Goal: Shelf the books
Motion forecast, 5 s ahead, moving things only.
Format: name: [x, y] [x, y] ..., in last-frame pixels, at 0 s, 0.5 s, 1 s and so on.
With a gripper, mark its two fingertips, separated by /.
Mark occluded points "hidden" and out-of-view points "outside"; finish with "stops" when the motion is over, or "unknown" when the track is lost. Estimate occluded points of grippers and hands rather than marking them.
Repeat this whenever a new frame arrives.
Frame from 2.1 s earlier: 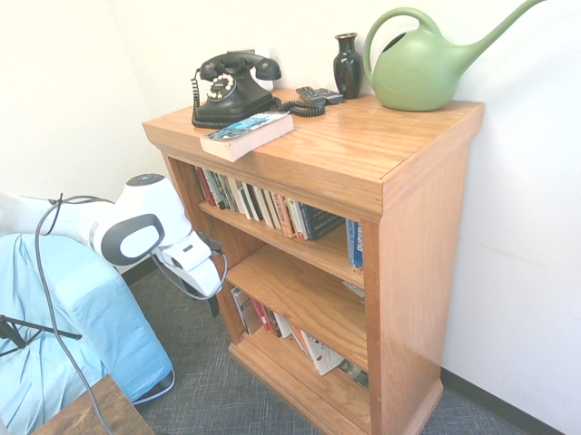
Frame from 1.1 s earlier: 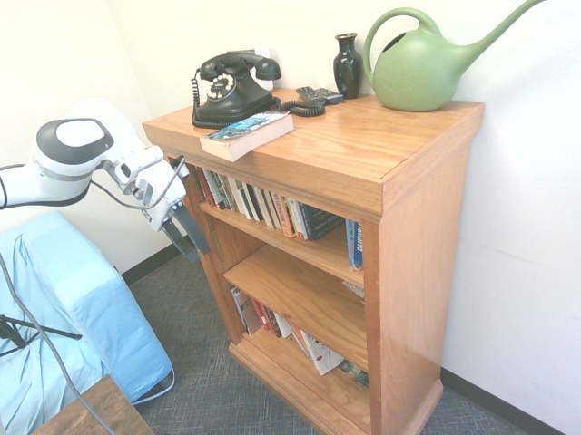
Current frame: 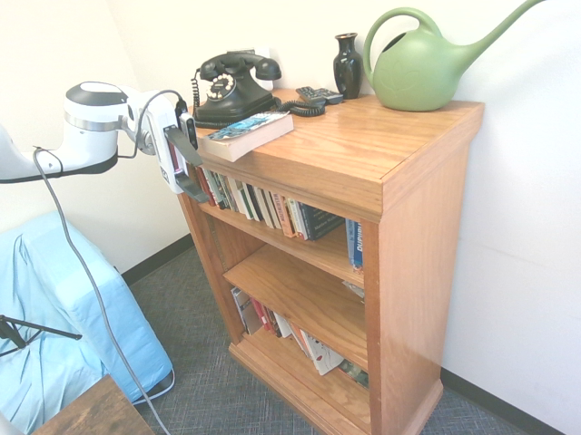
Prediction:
blue and black paperback book: [247, 134] [251, 133] [251, 133] [251, 133] [252, 133] [254, 132] [252, 130] [234, 129] [223, 138] [237, 186] [251, 233]
gripper: [197, 164]/[205, 197] [206, 148]/[213, 183] [208, 138]/[214, 174] [228, 121]/[234, 156] [230, 120]/[235, 156] [233, 130]/[236, 156] [235, 132]/[238, 158] [228, 137]/[228, 143] [196, 169]/[195, 172] [194, 259]/[192, 259] [228, 309]/[225, 307]

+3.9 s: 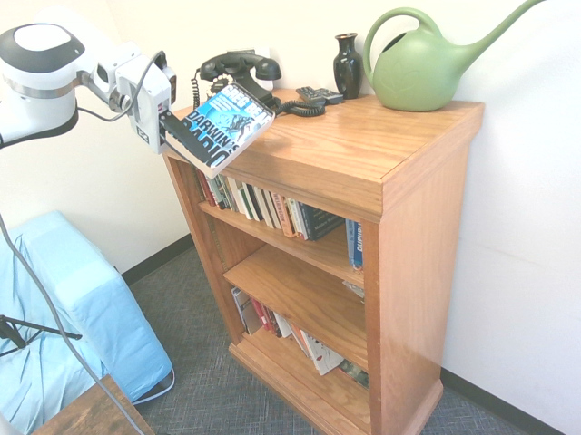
blue and black paperback book: [221, 129] [234, 176] [248, 224] [262, 260] [277, 251] [291, 242] [303, 234] [304, 233] [299, 228] stops
gripper: [204, 157]/[203, 162] [189, 235]/[188, 236] [220, 309]/[217, 307] [259, 294]/[255, 292] [283, 284]/[279, 283] [293, 262]/[288, 261] [302, 263]/[298, 262] [305, 263]/[301, 262] [302, 257]/[297, 257] [302, 263]/[298, 262] [304, 258]/[300, 257]

